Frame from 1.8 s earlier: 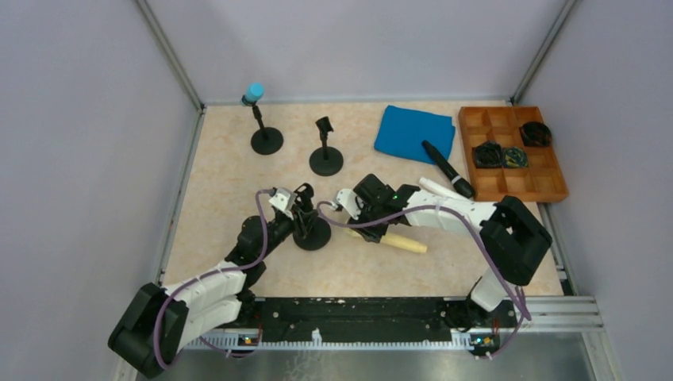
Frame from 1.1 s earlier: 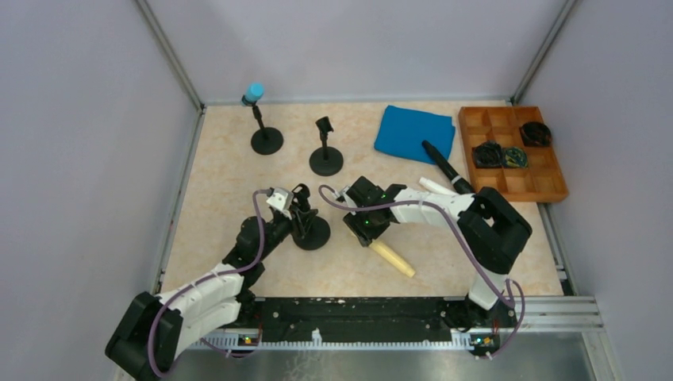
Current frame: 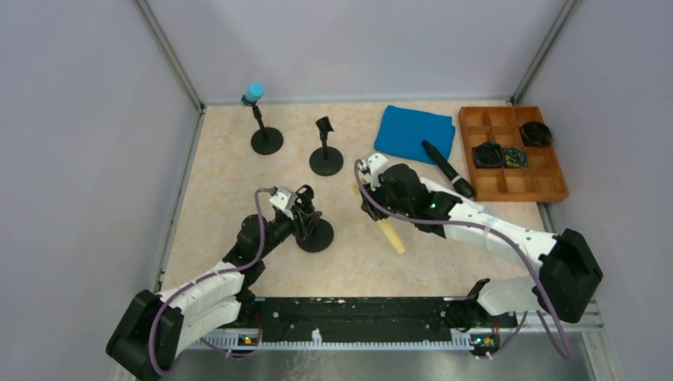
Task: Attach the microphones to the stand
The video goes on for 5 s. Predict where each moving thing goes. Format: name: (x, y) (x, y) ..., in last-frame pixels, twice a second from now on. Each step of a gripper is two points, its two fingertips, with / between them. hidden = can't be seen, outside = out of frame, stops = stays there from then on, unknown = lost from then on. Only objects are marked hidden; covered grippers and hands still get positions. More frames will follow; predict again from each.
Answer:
cream yellow microphone: (380, 216) (387, 205) (390, 191) (388, 179) (378, 173) (368, 178) (364, 186) (358, 190) (357, 202) (354, 201) (358, 204)
black microphone stand: (312, 222) (317, 223) (327, 227) (336, 229) (340, 228) (343, 229) (345, 232) (348, 238) stops
robot's left gripper: (315, 208)/(321, 212) (320, 209)/(326, 214) (330, 209)/(335, 213) (344, 219)/(347, 226) (346, 213)/(349, 220) (347, 213)/(350, 220) (349, 218)/(352, 225) (351, 225)/(354, 232) (353, 227)/(355, 234) (356, 229)/(359, 237) (357, 230)/(359, 238)
robot's right gripper: (364, 206)/(371, 200) (375, 193)/(383, 188) (381, 193)/(388, 185) (383, 174)/(390, 165) (377, 170)/(381, 158) (362, 177)/(365, 166) (359, 188)/(363, 176) (349, 194)/(353, 182) (349, 207)/(353, 195) (341, 204)/(346, 192) (343, 209)/(348, 198)

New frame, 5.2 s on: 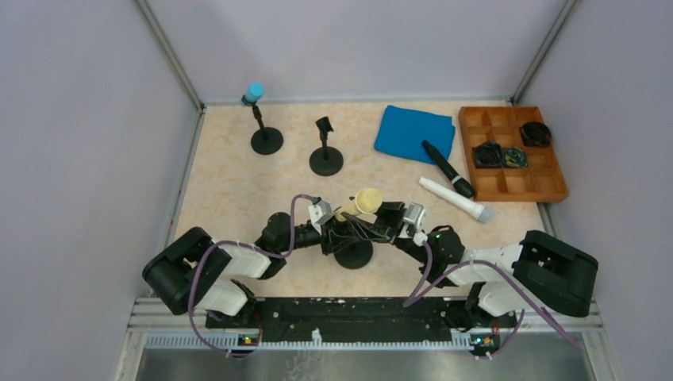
cream yellow microphone: (361, 205) (367, 211) (348, 211) (334, 209) (334, 207) (339, 204) (345, 204) (354, 213) (360, 223) (360, 229) (359, 236)
robot's left gripper: (357, 231)/(360, 238) (355, 215)/(364, 237) (347, 205)/(360, 225) (344, 213)/(356, 230) (344, 226)/(350, 237) (349, 226)/(354, 234) (354, 225)/(358, 233) (362, 232)/(364, 242) (368, 239)/(368, 248) stops
robot's right gripper: (344, 213)/(350, 203) (348, 216)/(353, 207) (340, 209)/(348, 202) (328, 210)/(337, 204) (327, 210)/(337, 204) (332, 209)/(341, 203) (344, 218)/(370, 202) (351, 238)/(368, 206) (350, 246)/(354, 212) (349, 233)/(350, 221) (350, 235)/(351, 222)

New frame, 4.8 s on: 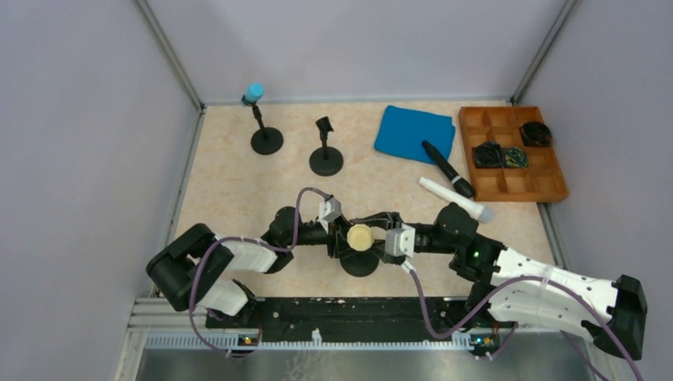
cream yellow microphone: (360, 236) (359, 236) (361, 231) (363, 236) (363, 238) (364, 239) (366, 239) (364, 238) (357, 232) (351, 228) (346, 225)
robot's left gripper: (368, 237)/(369, 248) (361, 226)/(366, 245) (364, 227)/(367, 246) (368, 231)/(370, 249) (371, 228)/(373, 245) (375, 227)/(376, 239) (377, 227)/(378, 231) (374, 226)/(375, 232) (370, 222)/(371, 228) (364, 222)/(366, 228) (357, 221)/(360, 227)
robot's right gripper: (350, 235)/(350, 223) (350, 234)/(351, 221) (352, 227)/(356, 215) (353, 232)/(356, 220) (354, 234)/(356, 223) (354, 236)/(356, 224) (356, 235)/(358, 223) (355, 234)/(356, 223) (350, 229)/(351, 218) (345, 224)/(346, 214) (343, 221)/(343, 210)

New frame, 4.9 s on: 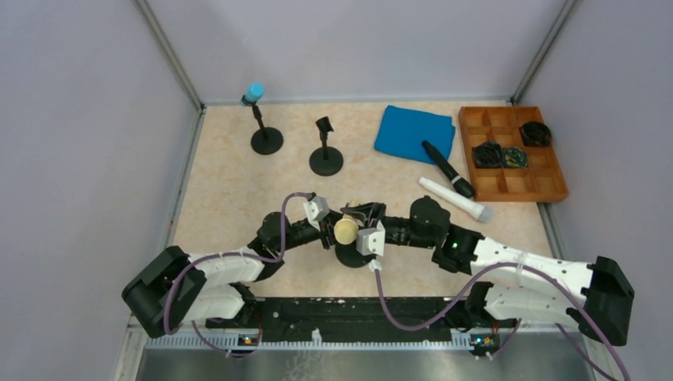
cream yellow microphone: (347, 225) (340, 223) (341, 223) (343, 223) (343, 222) (343, 220) (340, 214) (340, 210) (342, 207) (345, 215) (330, 200)
black microphone stand: (353, 240) (351, 240) (351, 240) (353, 240) (354, 240) (354, 239) (354, 238) (354, 237) (354, 236) (354, 240) (338, 223)
robot's left gripper: (357, 221)/(360, 227) (353, 222)/(356, 228) (353, 224)/(356, 230) (357, 224)/(359, 231) (359, 224)/(361, 230) (359, 222)/(361, 228) (357, 217)/(360, 223) (356, 217)/(358, 223) (355, 218)/(358, 224) (357, 224)/(359, 230) (337, 206)/(342, 211)
robot's right gripper: (343, 221)/(344, 211) (339, 219)/(339, 209) (346, 222)/(347, 204) (347, 225)/(351, 198) (343, 226)/(344, 213) (344, 222)/(344, 211) (343, 215)/(342, 204) (345, 212)/(344, 201) (348, 210)/(347, 199) (350, 219)/(350, 188) (373, 237)/(378, 201)

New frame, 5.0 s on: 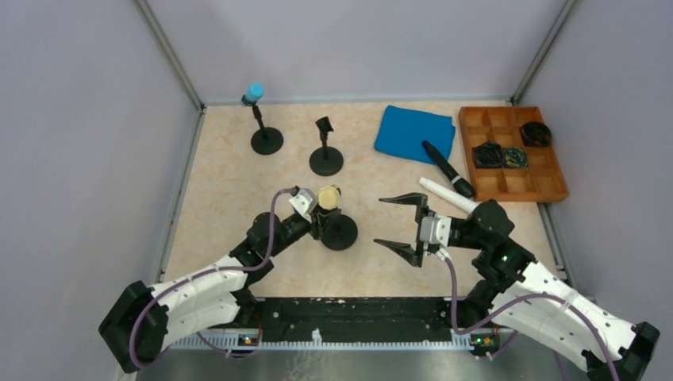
cream yellow microphone: (329, 199) (286, 162) (248, 131) (230, 124) stops
black microphone stand: (336, 222) (295, 192) (260, 166) (248, 158) stops
robot's left gripper: (335, 204)/(340, 209) (276, 171)/(283, 172) (245, 144)/(252, 144) (228, 136)/(252, 135) (239, 155)/(267, 149) (270, 193)/(293, 185) (281, 204)/(304, 198) (308, 186)/(332, 191) (318, 161)/(342, 172) (314, 136)/(334, 147) (328, 128)/(339, 136)
robot's right gripper: (374, 237)/(379, 201) (374, 232)/(381, 200) (381, 207)/(401, 188) (388, 193)/(414, 186) (396, 191)/(424, 186) (391, 196)/(421, 191) (391, 196)/(421, 193) (396, 194)/(426, 189) (394, 201)/(422, 193) stops

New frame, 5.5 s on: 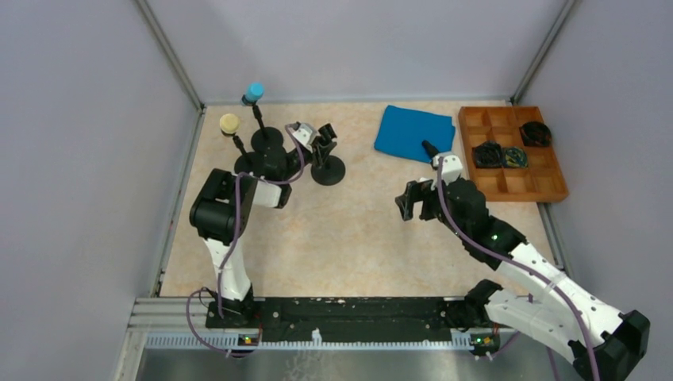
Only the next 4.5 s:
black microphone stand: (328, 158) (332, 203) (331, 215) (333, 220) stops
black microphone: (449, 169) (449, 169) (449, 169) (448, 169) (449, 168) (440, 165) (411, 158) (380, 165) (360, 177) (349, 188)
white microphone: (457, 200) (457, 200) (457, 200) (457, 201) (452, 207) (436, 220) (405, 241) (370, 252) (355, 254) (354, 254)
robot's left gripper: (331, 138)/(336, 143) (339, 186)/(344, 192) (335, 194)/(340, 200) (331, 199)/(346, 213) (329, 201)/(347, 219) (313, 203)/(334, 218) (302, 188)/(326, 204) (310, 152)/(332, 170) (327, 148)/(343, 175) (337, 154)/(348, 180)
robot's right gripper: (398, 198)/(426, 191) (423, 184)/(452, 188) (428, 172)/(455, 181) (434, 163)/(460, 161) (441, 172)/(456, 170) (450, 155)/(458, 154) (418, 144)/(426, 141) (371, 171)/(376, 162) (351, 185)/(354, 177) (342, 196)/(343, 187)

